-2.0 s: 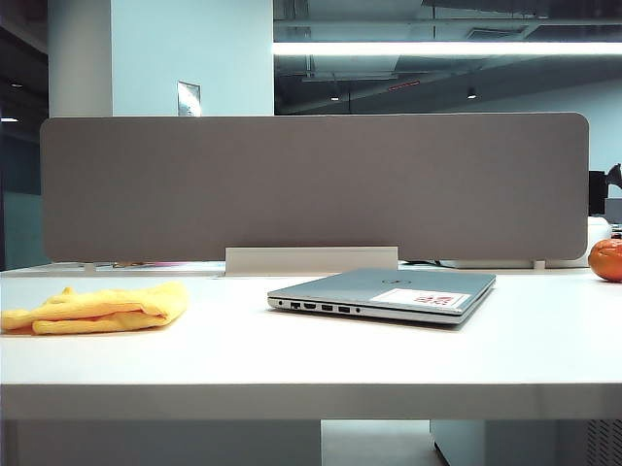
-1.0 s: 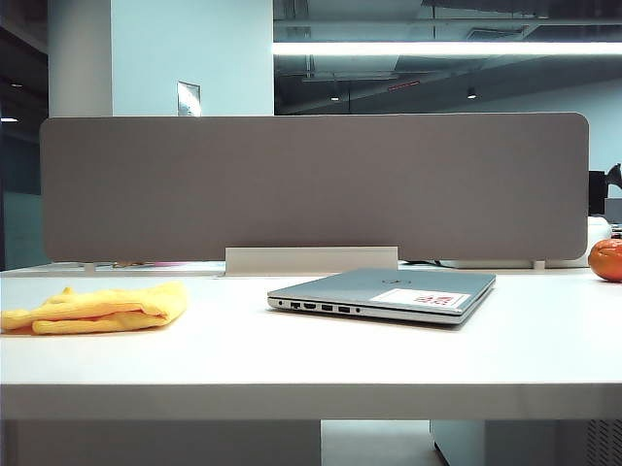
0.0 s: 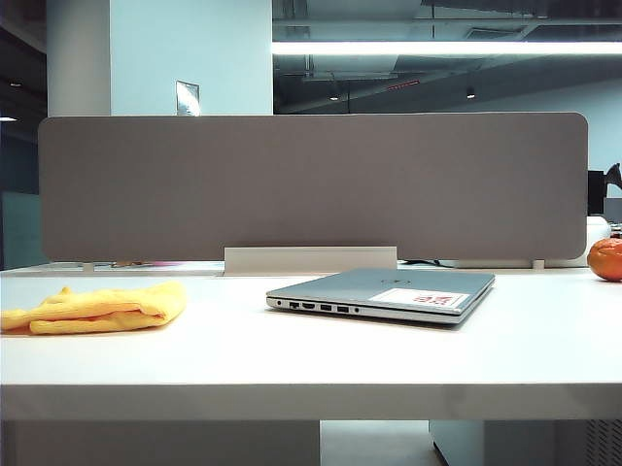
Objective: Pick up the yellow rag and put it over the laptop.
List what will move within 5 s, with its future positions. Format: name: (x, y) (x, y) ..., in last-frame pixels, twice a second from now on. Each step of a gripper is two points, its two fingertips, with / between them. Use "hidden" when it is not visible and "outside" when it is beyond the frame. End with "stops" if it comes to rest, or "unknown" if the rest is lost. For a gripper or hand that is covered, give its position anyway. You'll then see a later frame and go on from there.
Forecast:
yellow rag: (103, 310) (103, 310) (103, 310) (103, 310) (103, 310) (103, 310) (104, 309) (110, 308) (152, 270) (234, 212) (284, 182)
robot's left gripper: outside outside (4, 133)/(5, 132) (19, 263)/(52, 241) (20, 320)/(55, 296) (19, 337)/(67, 304) (33, 337)/(82, 299) (54, 335)/(65, 326) (129, 246)/(130, 244) (221, 145)/(221, 143) (287, 114)/(287, 113)

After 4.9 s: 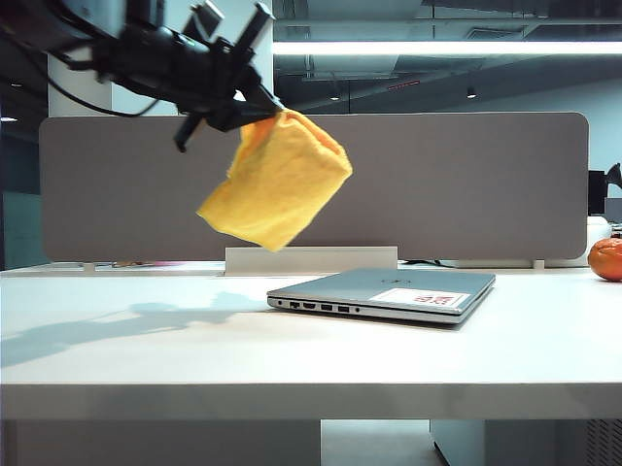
yellow rag: (278, 181) (332, 196) (364, 220) (376, 251) (381, 270) stops
robot's left gripper: (281, 111)/(282, 110) (336, 130)/(337, 129) (364, 161)/(364, 160) (365, 238)/(366, 238) (368, 265)/(383, 253) (335, 272)/(358, 260) (284, 217)/(286, 216) (244, 148)/(244, 148) (218, 112)/(219, 112) (206, 42)/(207, 42) outside

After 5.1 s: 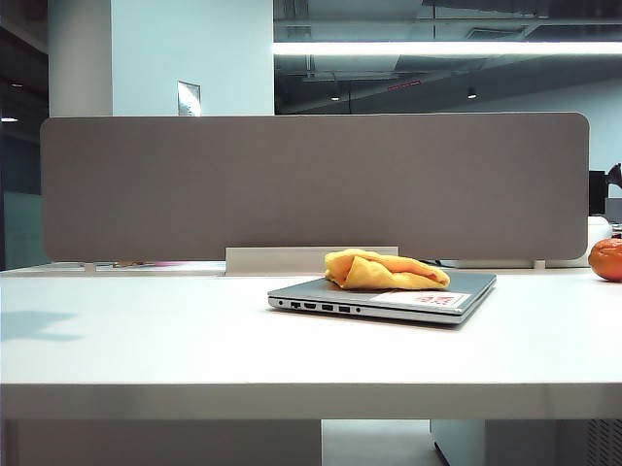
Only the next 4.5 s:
robot's left gripper: outside outside outside (6, 0)/(7, 1) outside outside outside outside outside outside

